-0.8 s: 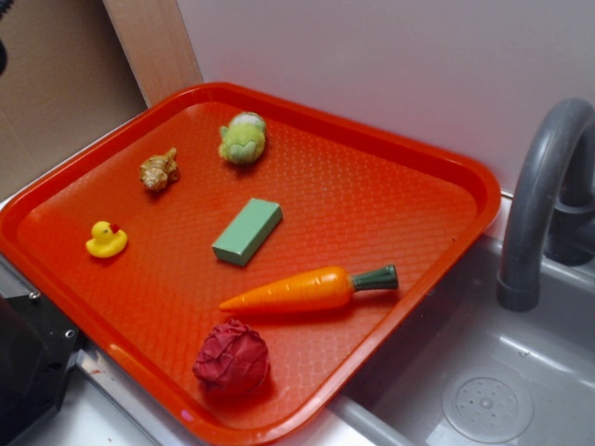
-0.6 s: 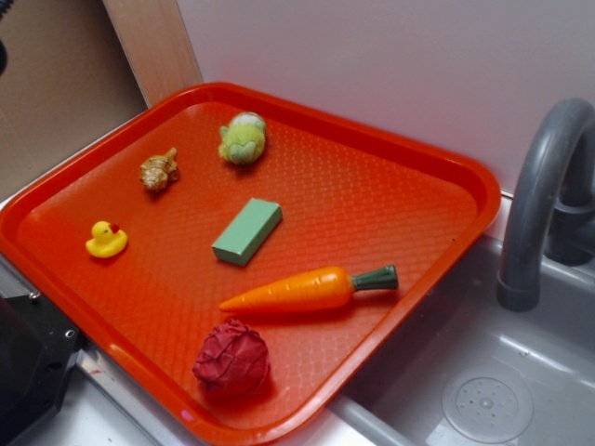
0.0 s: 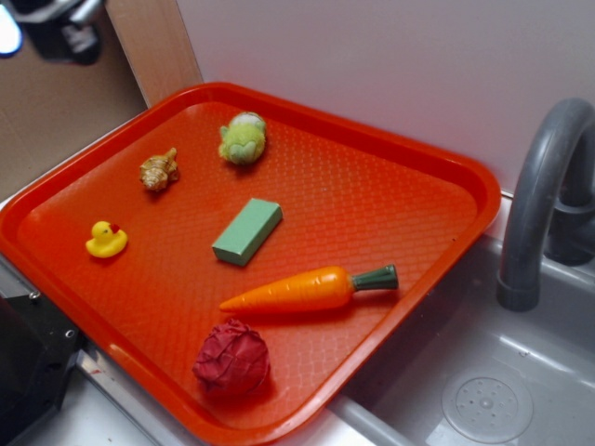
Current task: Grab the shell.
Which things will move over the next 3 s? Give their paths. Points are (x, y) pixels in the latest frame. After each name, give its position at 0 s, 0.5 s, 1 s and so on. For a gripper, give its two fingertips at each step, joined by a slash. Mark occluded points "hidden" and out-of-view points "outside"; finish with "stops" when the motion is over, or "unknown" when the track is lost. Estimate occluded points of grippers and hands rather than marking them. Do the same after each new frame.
brown spiral seashell: (159, 171) (159, 171) (159, 171) (159, 171) (154, 163) (143, 142) (136, 130)
robot's right gripper: (15, 51)/(77, 57) (94, 41)/(168, 33) (117, 94)/(183, 90) (127, 140)/(187, 140) (133, 178)/(182, 180) (138, 178)/(177, 182) (131, 116)/(168, 138)

